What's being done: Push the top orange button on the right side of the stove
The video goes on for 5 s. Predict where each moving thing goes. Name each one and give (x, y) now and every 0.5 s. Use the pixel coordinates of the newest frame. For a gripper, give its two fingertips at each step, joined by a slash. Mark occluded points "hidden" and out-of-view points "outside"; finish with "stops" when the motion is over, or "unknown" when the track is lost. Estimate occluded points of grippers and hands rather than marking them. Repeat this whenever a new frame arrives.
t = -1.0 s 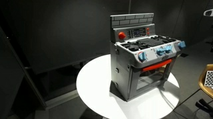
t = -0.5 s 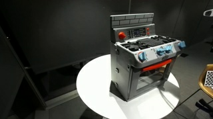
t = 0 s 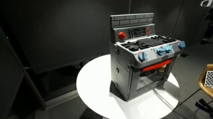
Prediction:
black robot gripper: (203, 44)/(207, 40) (187, 34)/(193, 30) (172, 33)/(179, 29) (163, 32)/(171, 28) (157, 32)/(165, 28) (152, 31)/(161, 27) (150, 30)/(159, 27) (151, 30)/(160, 27) (152, 31)/(161, 28) (157, 30)/(166, 27) (173, 27)/(181, 24)

